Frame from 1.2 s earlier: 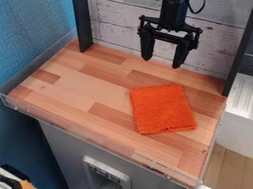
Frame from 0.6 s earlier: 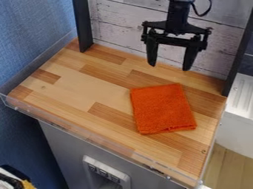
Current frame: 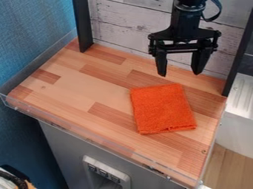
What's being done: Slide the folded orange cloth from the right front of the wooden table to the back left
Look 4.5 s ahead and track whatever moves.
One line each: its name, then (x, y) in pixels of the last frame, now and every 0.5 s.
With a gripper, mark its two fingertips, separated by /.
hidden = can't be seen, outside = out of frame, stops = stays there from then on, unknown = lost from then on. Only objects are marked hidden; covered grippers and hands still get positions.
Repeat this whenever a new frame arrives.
folded orange cloth: (161, 109) (161, 109) (161, 109) (160, 108) (153, 99) (145, 91) (138, 84) (130, 76) (123, 69) (123, 69)
black robot gripper: (163, 76)/(196, 75) (175, 85)/(187, 84) (174, 99)/(181, 99) (170, 110)/(175, 110) (160, 103)/(164, 103) (149, 96)/(154, 96) (140, 88)/(144, 88) (130, 80)/(134, 81) (121, 73)/(125, 73) (120, 68)/(127, 69)

